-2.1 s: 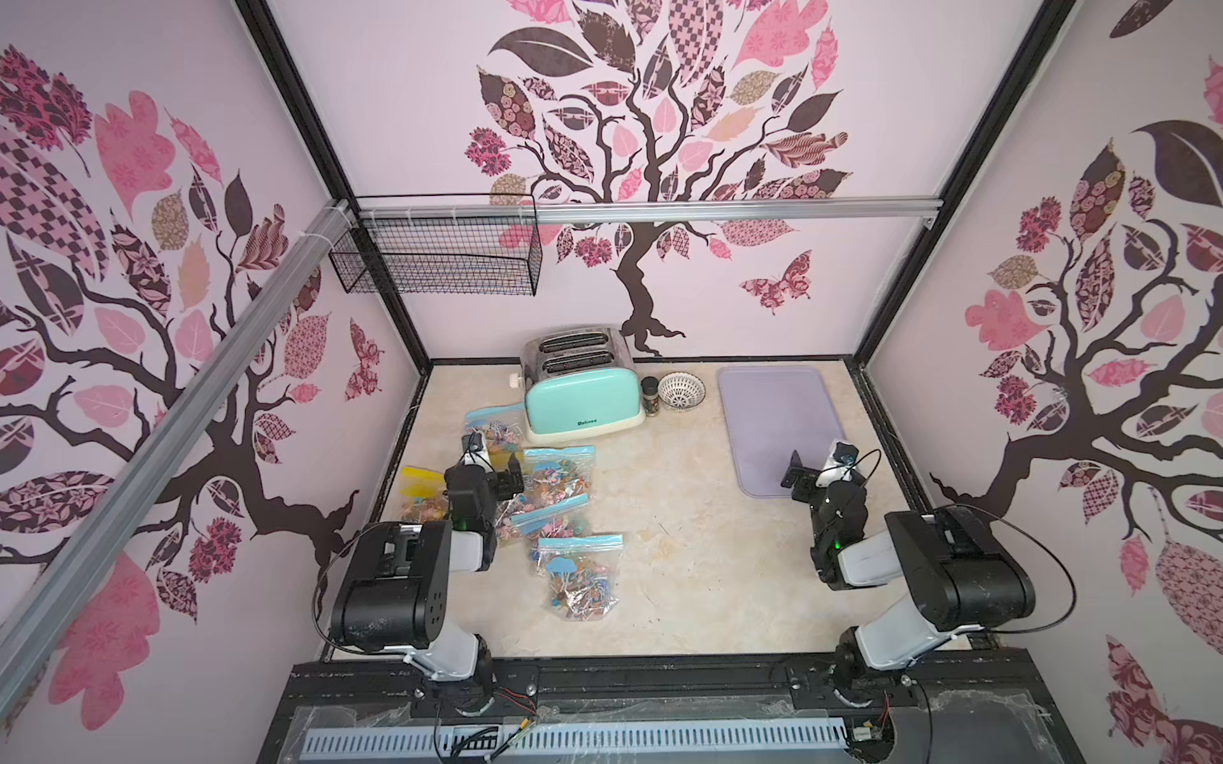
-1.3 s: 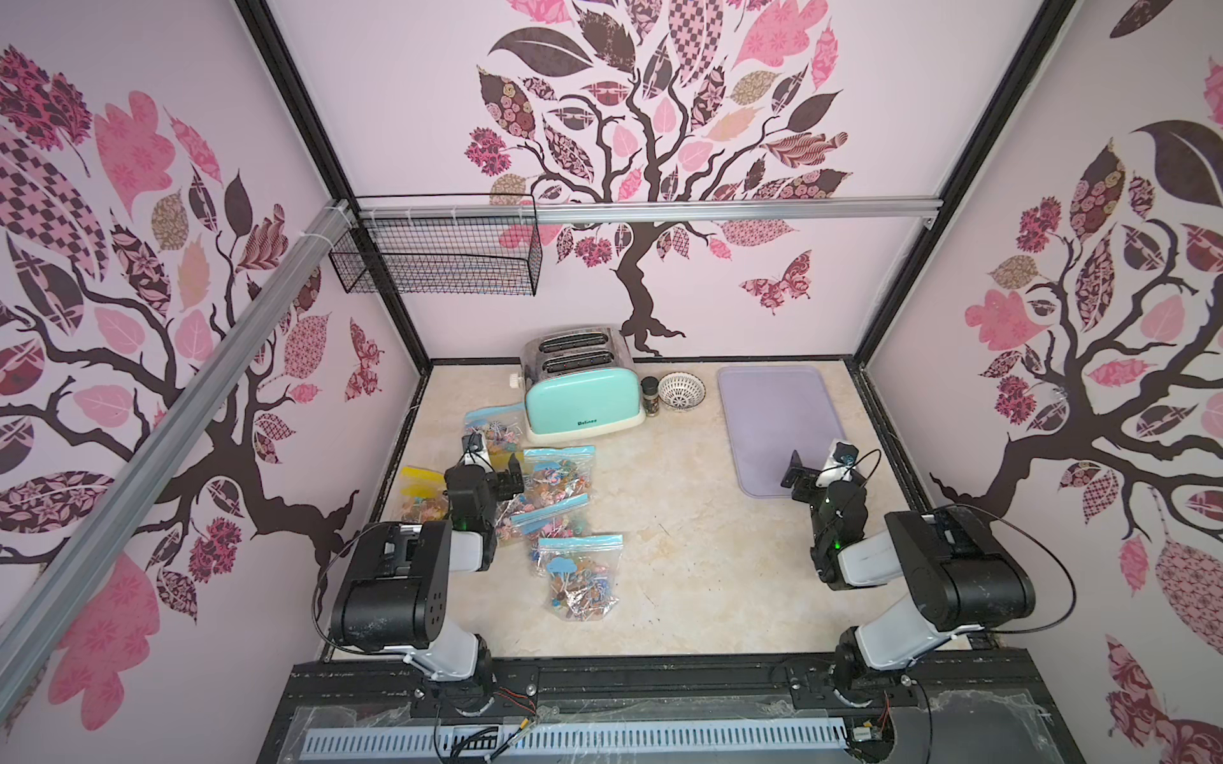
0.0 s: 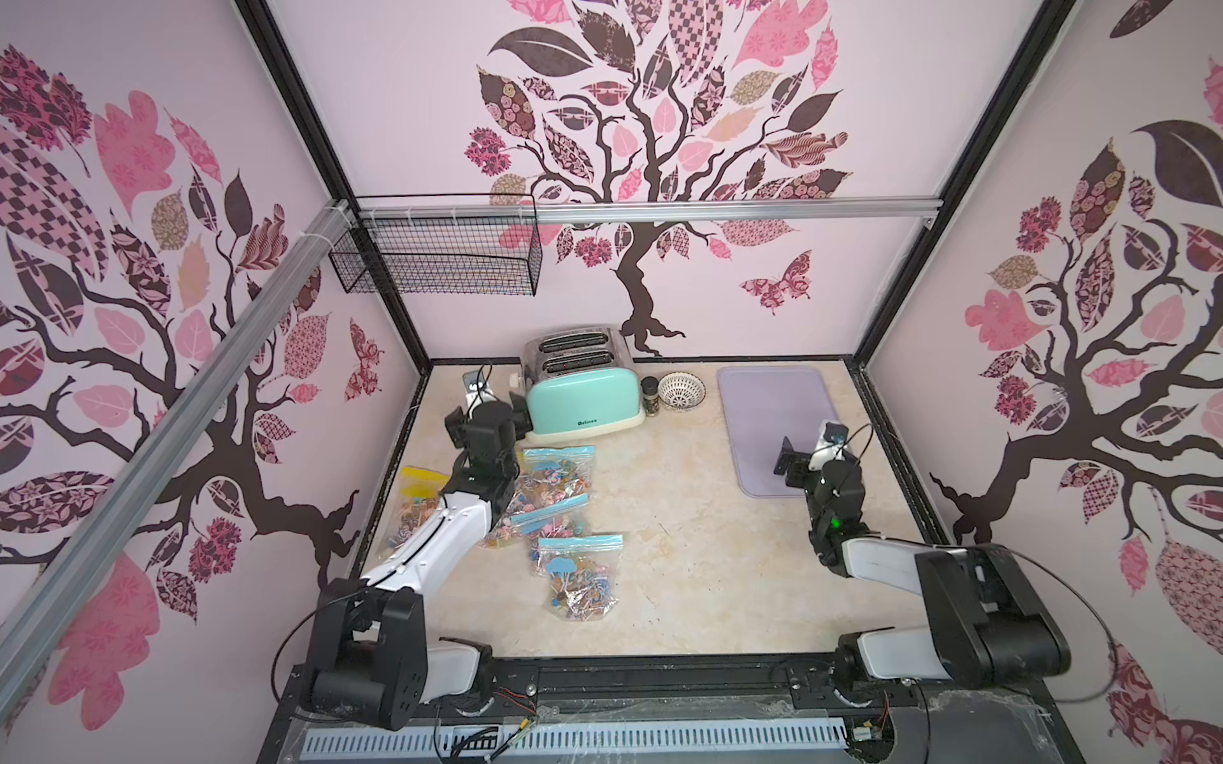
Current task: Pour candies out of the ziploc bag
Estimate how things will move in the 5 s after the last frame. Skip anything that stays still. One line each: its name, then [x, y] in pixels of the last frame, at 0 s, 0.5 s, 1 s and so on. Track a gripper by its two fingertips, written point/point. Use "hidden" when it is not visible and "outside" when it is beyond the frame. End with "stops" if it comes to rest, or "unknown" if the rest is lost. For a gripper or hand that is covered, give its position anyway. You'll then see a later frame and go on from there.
lavender plastic tray: [783, 430] [783, 430] [783, 430] [780, 432] [759, 451] [738, 470] [729, 478] [731, 478] [732, 478] [732, 480] [729, 489]
robot's left gripper: [462, 406]/[510, 392] [498, 410]/[544, 401] [500, 465]/[545, 460] [496, 470]/[541, 465] [493, 475]/[539, 471] [494, 478]/[540, 474] [513, 490]/[557, 487] [633, 553]/[669, 557] [658, 545]/[691, 542] [652, 540]/[684, 538] [596, 512]/[629, 509]
robot's right gripper: [790, 436]/[838, 443] [741, 446]/[771, 449] [742, 479]/[765, 482] [730, 485]/[750, 491] [682, 501]/[698, 510] [648, 498]/[663, 508] [649, 488]/[668, 496] [797, 401]/[824, 410] [793, 454]/[812, 464] [799, 462]/[802, 463] [798, 507]/[799, 508]

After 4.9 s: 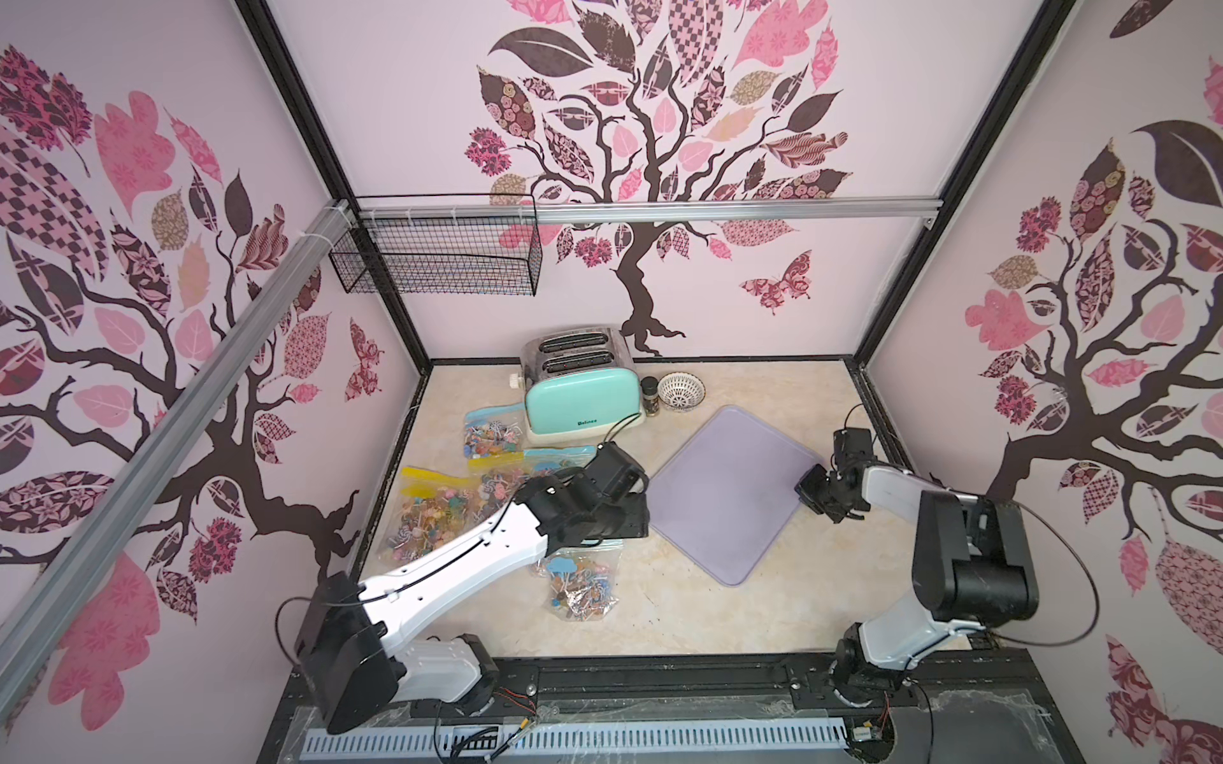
lavender plastic tray: [732, 491] [717, 480] [704, 470] stops
clear ziploc bag with blue seal: [581, 577] [581, 577] [581, 577] [581, 577] [581, 577] [581, 577] [581, 577] [586, 577] [606, 575] [639, 571] [659, 568]
colorful wrapped candies: [581, 588] [581, 588] [581, 588] [581, 588] [581, 588] [581, 588] [581, 588] [585, 588] [602, 587] [631, 583] [648, 576]
robot's left gripper: [614, 518]/[647, 517] [578, 517]/[612, 516] [572, 525]/[606, 524] [568, 526]/[609, 525] [549, 546]/[590, 542] [525, 583]/[559, 567] [515, 573]/[546, 552] [523, 573]/[554, 554] [540, 579]/[565, 567] [591, 598]/[596, 597] [620, 571]/[623, 571]
robot's right gripper: [803, 495]/[804, 496] [760, 523]/[761, 525] [753, 517]/[753, 519] [744, 509]/[744, 512] [727, 491]/[741, 510] [653, 531]/[670, 528] [617, 569]/[628, 561] [602, 565]/[604, 564] [649, 572]/[649, 572] [682, 559]/[695, 570] [722, 542]/[741, 547]

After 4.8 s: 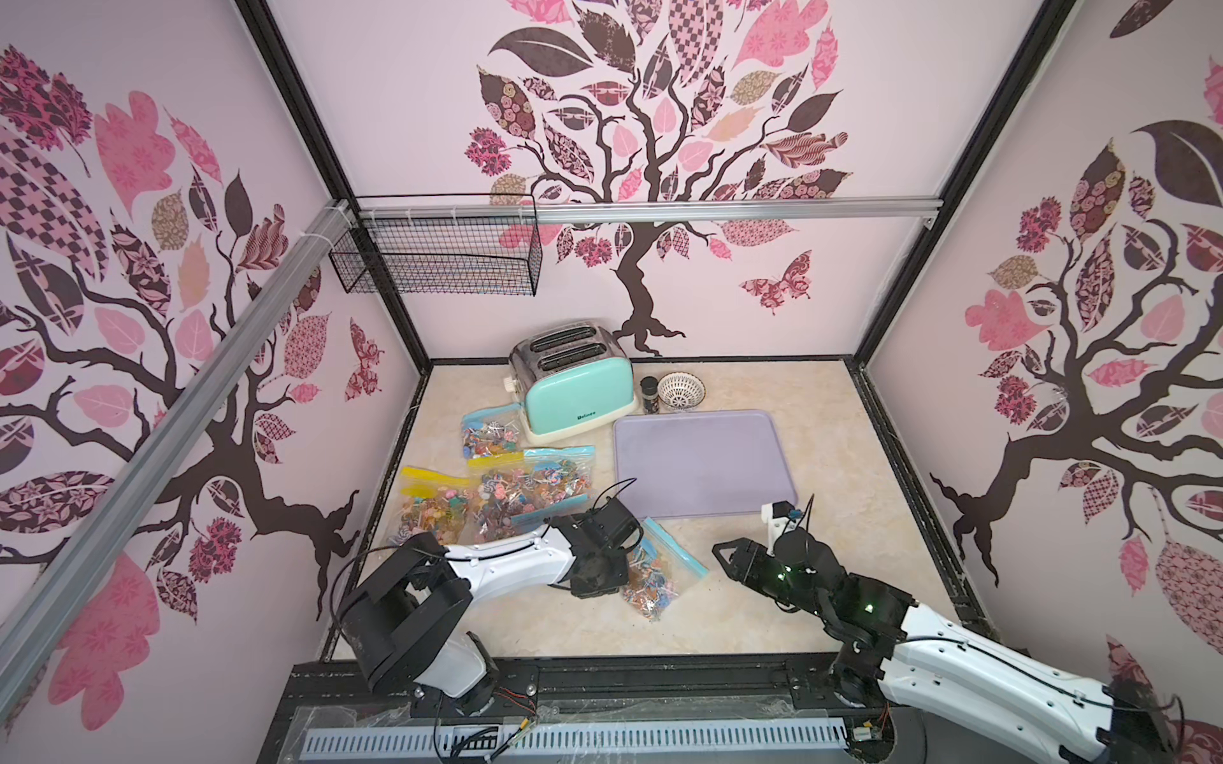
robot's left gripper: [613, 585]/[616, 585] [616, 540]/[619, 539] [629, 535]/[632, 534] [640, 524]/[661, 524] [673, 579]/[688, 579] [688, 571]/[704, 571] [683, 575]/[698, 576] [685, 578]/[699, 578] [691, 578]/[692, 578] stops
robot's right gripper: [713, 547]/[729, 555] [723, 543]/[744, 545] [730, 531]/[753, 533] [761, 502]/[785, 507] [763, 502]/[783, 508] [761, 508]/[781, 514] [760, 508]/[780, 514] [760, 509]/[780, 514] [759, 510]/[777, 515] [709, 546]/[722, 547] [696, 570]/[705, 570]

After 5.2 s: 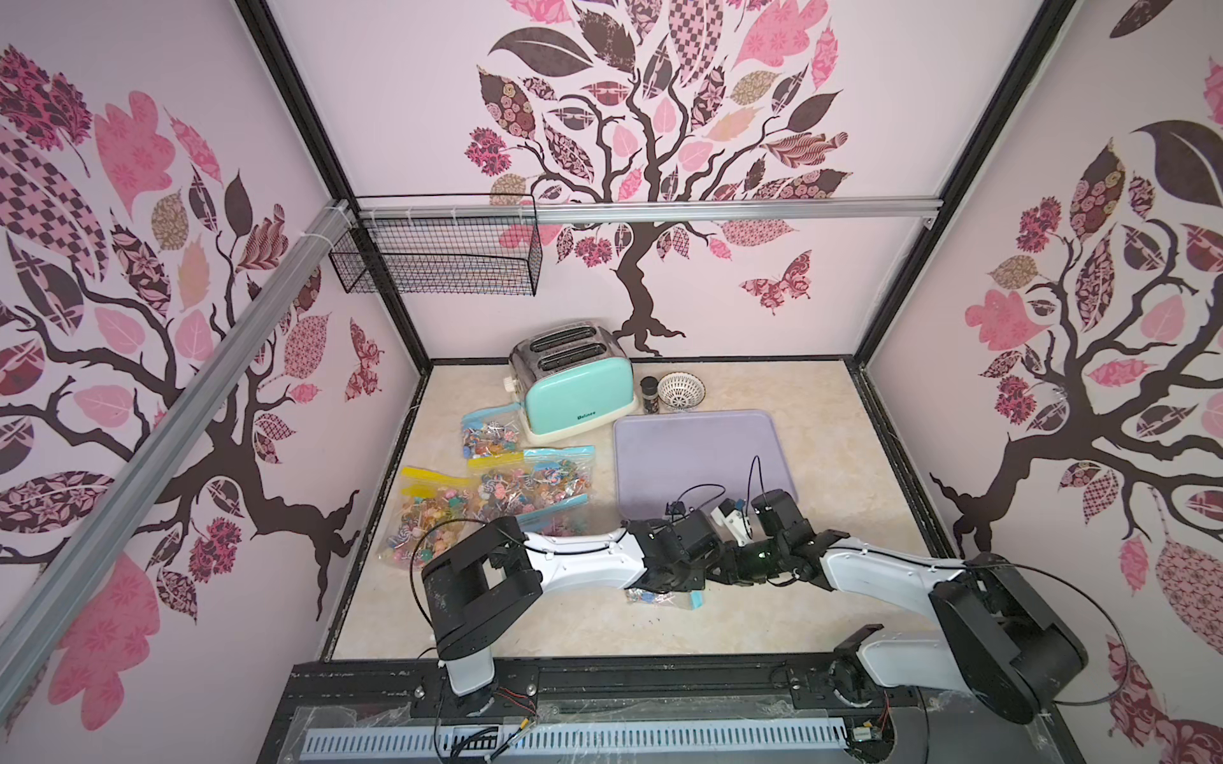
robot's left gripper: [688, 576]/[689, 576] [687, 575]/[688, 575] [682, 575]/[683, 575] [680, 574]/[681, 574] [680, 574]/[681, 574] [670, 572]/[685, 571] [672, 570]/[684, 569] [680, 568]/[681, 568] [675, 569]/[676, 569] [666, 565]/[667, 564] [669, 557]/[670, 556]
robot's right gripper: [696, 571]/[704, 572] [689, 561]/[694, 562] [687, 562]/[690, 562] [681, 556]/[684, 557] [680, 559]/[682, 559] [680, 558]/[680, 558] [680, 557]/[680, 557] [681, 557]/[681, 557] [682, 559]/[682, 559] [685, 554]/[686, 554] [692, 552]/[692, 552]

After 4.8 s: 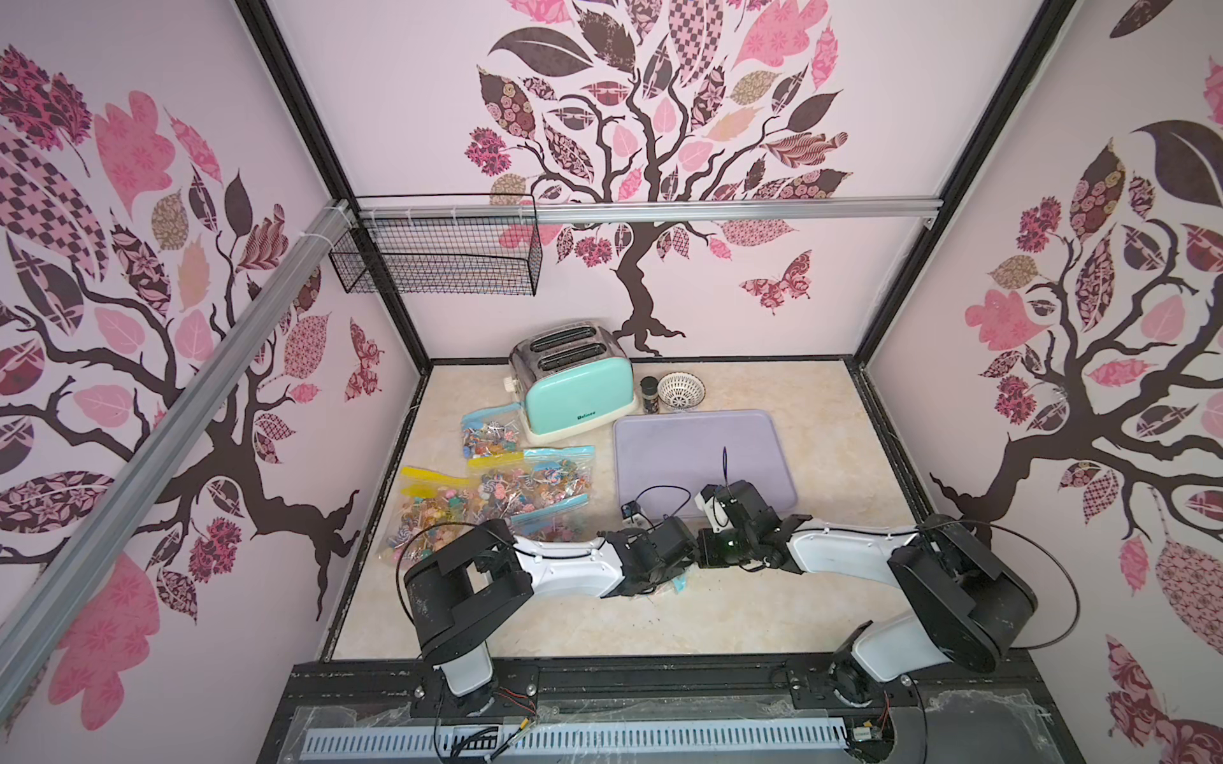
clear ziploc bag with blue seal: [648, 562] [654, 554] [663, 556] [663, 557] [663, 558] [664, 558] [666, 558] [667, 558] [668, 558] [671, 558] [667, 537]
colorful wrapped candies: [640, 567] [646, 560] [654, 562] [654, 562] [654, 562] [654, 562] [655, 562] [655, 562] [657, 563] [659, 563] [659, 544]
robot's left gripper: [663, 562]/[664, 562] [678, 541]/[679, 541] [677, 552]/[678, 551] [681, 556]/[681, 556] [653, 549]/[681, 549] [601, 538]/[629, 531] [609, 559]/[640, 553] [626, 566]/[656, 556] [646, 555]/[660, 551] [646, 559]/[647, 558] [642, 552]/[643, 552]
robot's right gripper: [690, 552]/[690, 552] [697, 553]/[698, 553] [696, 527]/[717, 529] [676, 545]/[694, 551] [670, 545]/[683, 551] [679, 551]/[693, 556] [679, 556]/[683, 558] [680, 556]/[680, 556] [680, 556]/[680, 556] [680, 556]/[681, 556] [678, 538]/[678, 539]

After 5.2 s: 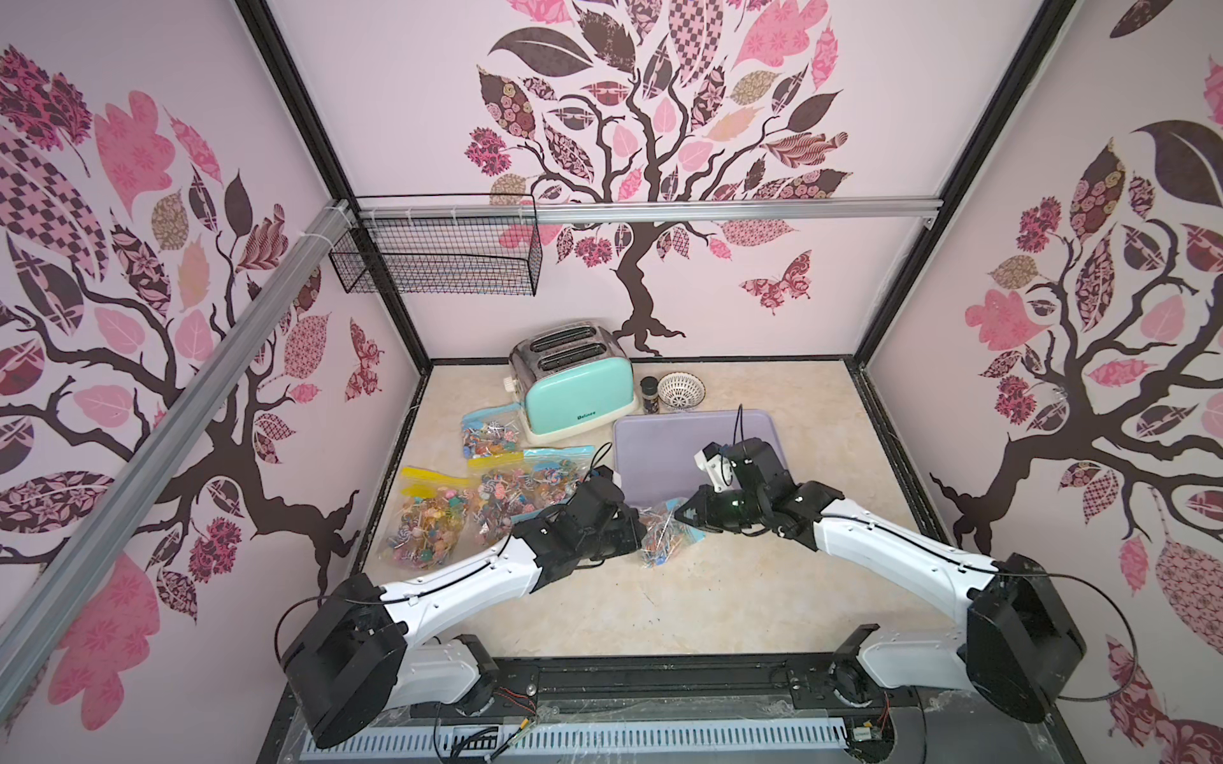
clear ziploc bag with blue seal: [665, 529] [684, 471] [698, 455] [699, 462] [688, 460] [691, 454] [694, 447] [698, 424] [772, 397] [800, 423] [806, 426]
colorful wrapped candies: [659, 537] [678, 478] [694, 462] [697, 468] stops
robot's left gripper: [645, 531]/[645, 530] [664, 464]/[664, 464] [684, 450]/[684, 450] [688, 442]/[688, 442] [698, 428]/[698, 428] [697, 423]/[697, 423] [689, 417]/[690, 417] [670, 424]/[685, 422] [580, 469]/[627, 463] [518, 504]/[565, 487] [518, 523]/[556, 505]
robot's right gripper: [675, 514]/[675, 514] [697, 442]/[697, 443] [715, 445]/[715, 445] [708, 441]/[729, 449] [712, 442]/[738, 450] [700, 469]/[724, 470] [699, 457]/[709, 448] [700, 446]/[700, 446] [792, 385]/[792, 386] [815, 409]/[833, 419] [799, 410]/[833, 424]

